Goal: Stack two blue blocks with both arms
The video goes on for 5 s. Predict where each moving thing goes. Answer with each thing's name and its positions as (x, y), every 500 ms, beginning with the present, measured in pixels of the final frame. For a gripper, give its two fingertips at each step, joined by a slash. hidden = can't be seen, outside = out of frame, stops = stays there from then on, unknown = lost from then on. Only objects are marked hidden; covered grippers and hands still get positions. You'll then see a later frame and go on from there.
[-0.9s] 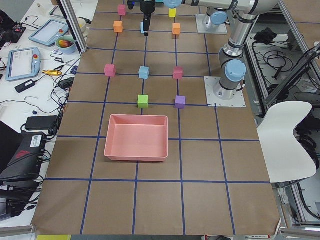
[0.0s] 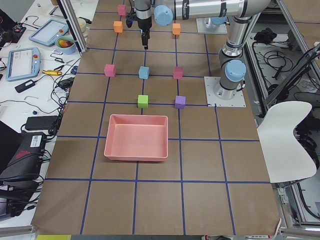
light blue block: (144, 73) (144, 73) (144, 73) (144, 73) (144, 73) (144, 73) (144, 73) (142, 71) (139, 68) (135, 64) (131, 58)
light blue block: hidden hidden hidden hidden (145, 28) (139, 28) (133, 28) (130, 33) (129, 41) (129, 47) (129, 47)
left gripper: outside outside (148, 10)/(148, 7) (146, 19)/(146, 16) (144, 28)/(144, 24) (138, 29)/(138, 26) (132, 30)/(132, 26) (129, 35)/(129, 31) (129, 43)/(129, 39) (128, 47)/(128, 43) (128, 41)/(128, 37)
right gripper: (146, 49)/(145, 45) (146, 61)/(145, 56) (145, 70)/(145, 65) (145, 73)/(144, 68) (145, 76)/(144, 70) (144, 76)/(144, 71) (143, 76)/(143, 71) (141, 74)/(141, 69) (137, 71)/(137, 66) (134, 67)/(134, 62) (130, 60)/(130, 56)

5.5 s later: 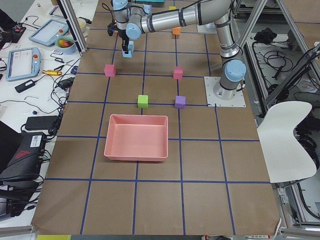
light blue block: (127, 52) (126, 44) (126, 40) stops
right gripper: (126, 53)/(126, 49) (125, 46)/(125, 42) (125, 42)/(125, 38) (126, 42)/(126, 38) (126, 42)/(126, 38) (126, 42)/(126, 37) (126, 42)/(126, 37) (131, 43)/(130, 39) (135, 45)/(134, 40) (140, 42)/(140, 38) (146, 37)/(146, 34)

